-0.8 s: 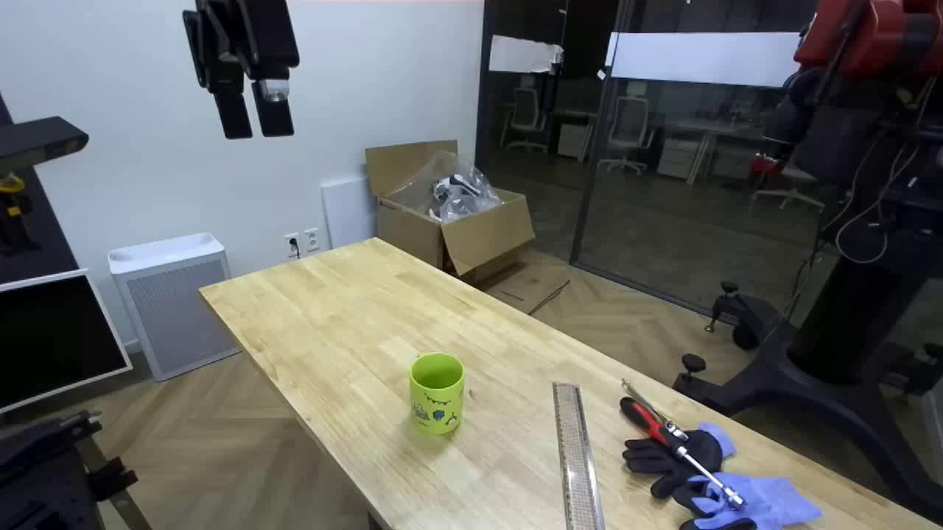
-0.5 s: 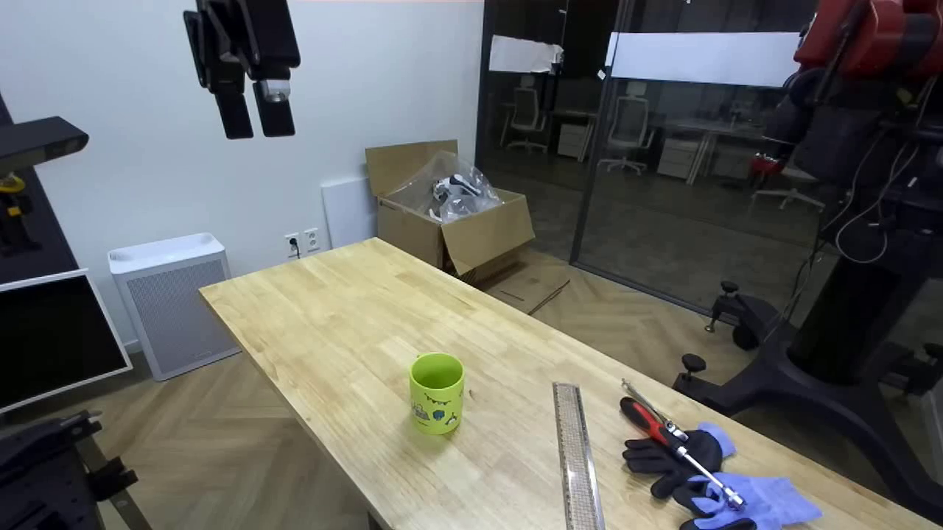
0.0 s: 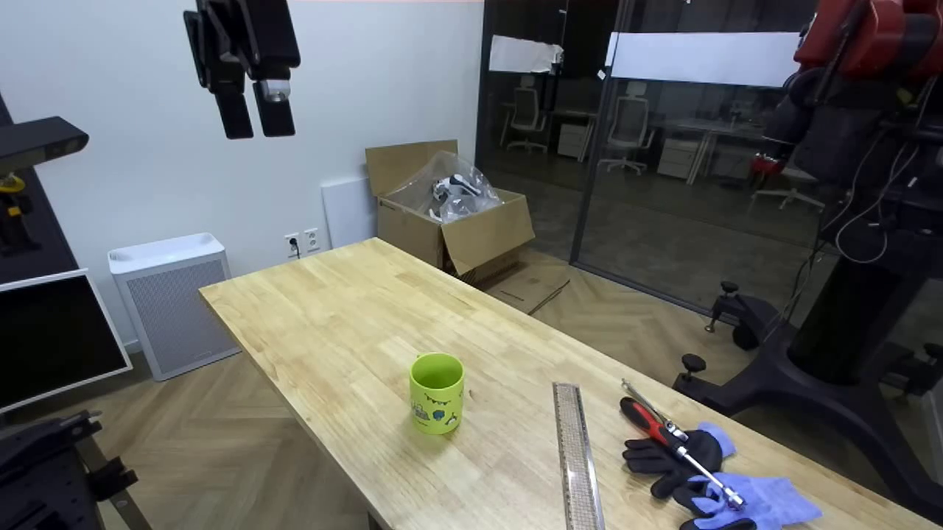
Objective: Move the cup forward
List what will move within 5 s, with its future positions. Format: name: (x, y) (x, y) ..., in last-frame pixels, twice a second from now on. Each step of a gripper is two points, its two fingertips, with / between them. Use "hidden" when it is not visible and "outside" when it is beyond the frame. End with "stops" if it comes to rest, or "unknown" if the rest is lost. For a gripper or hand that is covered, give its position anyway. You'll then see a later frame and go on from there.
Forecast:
gripper: (282, 132)/(244, 134) (282, 132)/(244, 134) (289, 138)/(253, 138) (408, 230)/(378, 214) (451, 312)/(428, 288) (428, 350)/(410, 323) (449, 349)/(430, 322) (461, 377)/(446, 343) (442, 386)/(431, 350) (438, 386)/(431, 348) (443, 388)/(438, 347)

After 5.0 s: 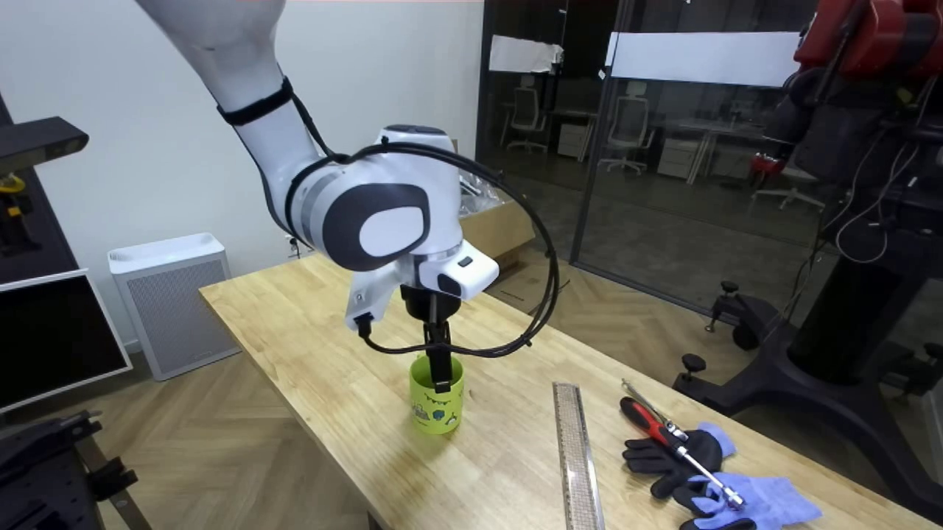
lime green mug: (436, 393) (436, 393) (436, 393) (436, 393) (435, 393) (436, 393) (451, 384) (477, 361) (489, 354) stops
gripper: (443, 388)/(438, 347) (432, 411)/(434, 365) (429, 431)/(430, 385) (435, 433)/(434, 395) (438, 418)/(436, 404) (438, 409)/(437, 404) (456, 395)/(454, 391) (490, 366)/(489, 362) (497, 366)/(495, 363) (499, 364)/(498, 360) (504, 362)/(495, 343)

